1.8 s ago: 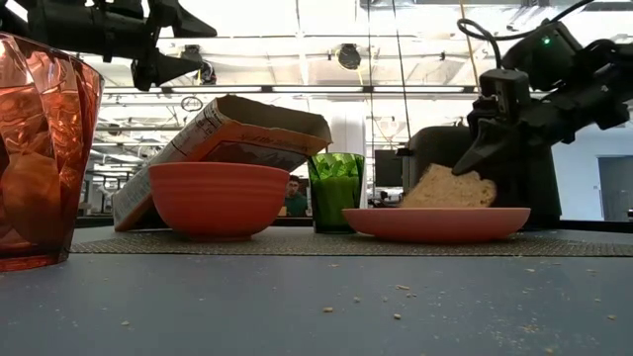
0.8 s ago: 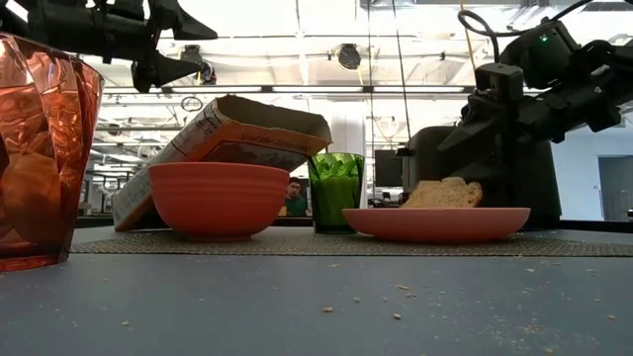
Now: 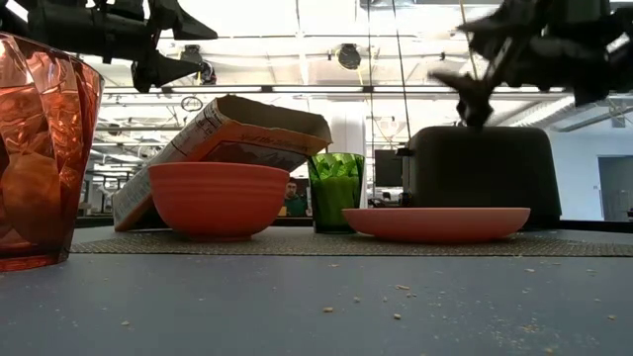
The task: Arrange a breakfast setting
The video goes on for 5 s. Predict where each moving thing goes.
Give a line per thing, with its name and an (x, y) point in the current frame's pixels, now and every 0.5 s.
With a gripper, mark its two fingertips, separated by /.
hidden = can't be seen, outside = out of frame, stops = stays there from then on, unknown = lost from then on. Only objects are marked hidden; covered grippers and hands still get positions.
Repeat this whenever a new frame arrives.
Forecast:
robot's left gripper: (203, 66)/(219, 34) (203, 67)/(219, 35) (204, 73)/(220, 43) stops
robot's right gripper: (450, 28)/(432, 69) outside/(468, 20) outside outside outside outside outside outside outside outside outside

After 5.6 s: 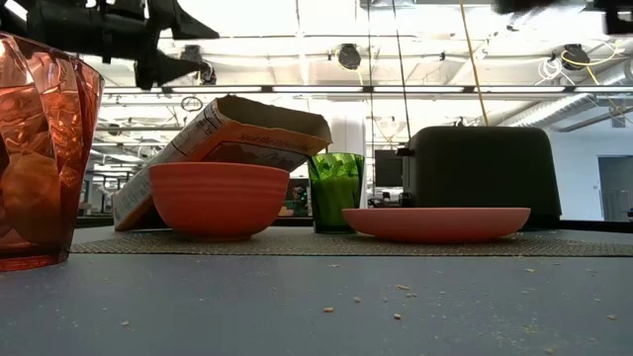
red apple: hidden hidden hidden hidden hidden hidden hidden hidden hidden (328, 12) (316, 47)
robot's left gripper: (206, 64)/(220, 32) outside outside outside outside outside outside outside outside (317, 17)/outside (304, 54)/(318, 24)
robot's right gripper: outside outside outside outside outside outside outside outside outside outside/(357, 17) outside/(356, 13)

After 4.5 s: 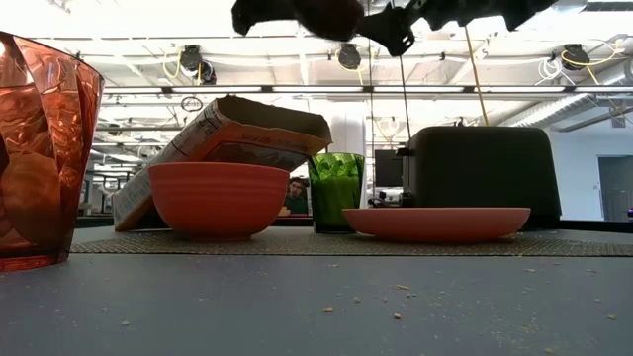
red apple: (328, 12) (316, 47) (338, 89) (342, 88) (342, 92) (342, 92) (338, 95) (336, 98) (335, 99) (337, 92) (342, 86)
robot's left gripper: (317, 17)/outside (304, 54)/(318, 24) (321, 93)/(342, 63) (323, 99)/(347, 65) (324, 101)/(347, 68) (321, 104)/(345, 72) (318, 105)/(342, 75) (318, 105)/(341, 75) (315, 108)/(339, 79) (317, 103)/(342, 72) (323, 97)/(347, 64)
robot's right gripper: outside/(357, 17) outside/(356, 13) outside/(350, 35) (360, 26)/(347, 42) (347, 58)/(349, 57) (339, 69)/(348, 64) (340, 70)/(352, 72) (332, 52)/(346, 54) (328, 73)/(340, 67) (333, 81)/(342, 73) (333, 80)/(342, 74)

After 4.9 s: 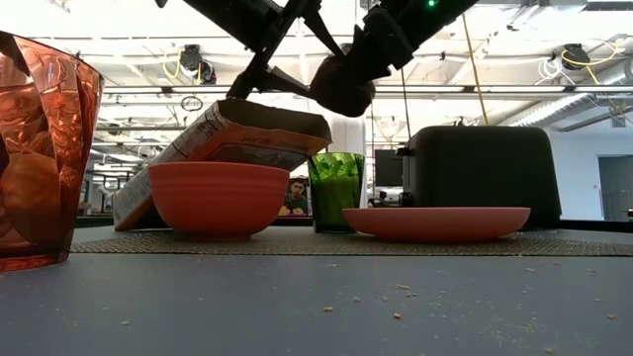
red apple: (342, 86) (342, 85) (343, 85) (343, 84) (344, 84) (345, 84) (350, 83) (396, 91) (424, 106) (426, 123) (416, 154)
robot's left gripper: (323, 97)/(346, 65) (323, 98)/(347, 63) (322, 99)/(349, 61) (322, 100)/(349, 62) (323, 98)/(350, 60) (325, 96)/(352, 59) (323, 102)/(355, 55) (334, 79)/(363, 29) stops
robot's right gripper: (333, 80)/(342, 74) (334, 79)/(341, 74) (335, 79)/(341, 75) (335, 79)/(341, 75) (336, 76)/(342, 72) (336, 76)/(343, 72) (335, 75)/(342, 72) (384, 74)/(391, 78) (417, 87)/(426, 96) (416, 103)/(425, 110) (405, 134)/(412, 141)

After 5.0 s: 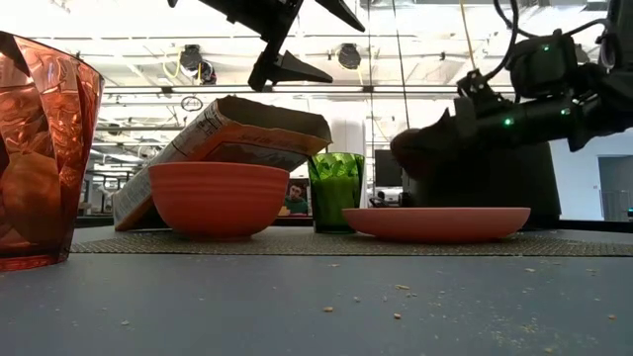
red apple: (416, 154) (421, 181) (423, 190) (424, 198) (417, 207) (410, 212) stops
robot's right gripper: (405, 134)/(412, 141) (408, 163)/(415, 167) (416, 187)/(423, 188) (416, 187)/(423, 188) (417, 190)/(424, 189) (413, 178)/(421, 179) (409, 123)/(418, 135) (412, 90)/(418, 113) (391, 125)/(404, 135) (395, 162)/(409, 167) (397, 190)/(410, 190)

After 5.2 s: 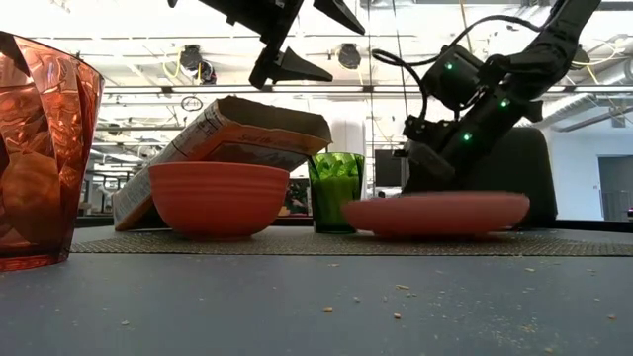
red apple: hidden hidden (404, 204) (404, 141) (409, 76) (422, 35) (429, 37) (429, 40) (428, 39) (427, 38) (410, 26)
robot's left gripper: (333, 78)/(363, 33) (333, 78)/(363, 32) (333, 78)/(363, 32) (346, 59)/(371, 12) (349, 32)/outside (367, 24)/outside (403, 44)/(426, 5) (409, 45)/(429, 11) (411, 41)/(425, 17) (411, 39)/(425, 15) (398, 28)/(411, 6)
robot's right gripper: (398, 198)/(410, 198) (401, 204)/(411, 203) (400, 195)/(410, 195) (400, 142)/(406, 149) (412, 64)/(403, 85) (435, 8)/(417, 35) (437, 19)/(418, 44) (437, 20)/(418, 45) (437, 19)/(418, 45) (441, 15)/(415, 49) (460, 9)/(430, 43)

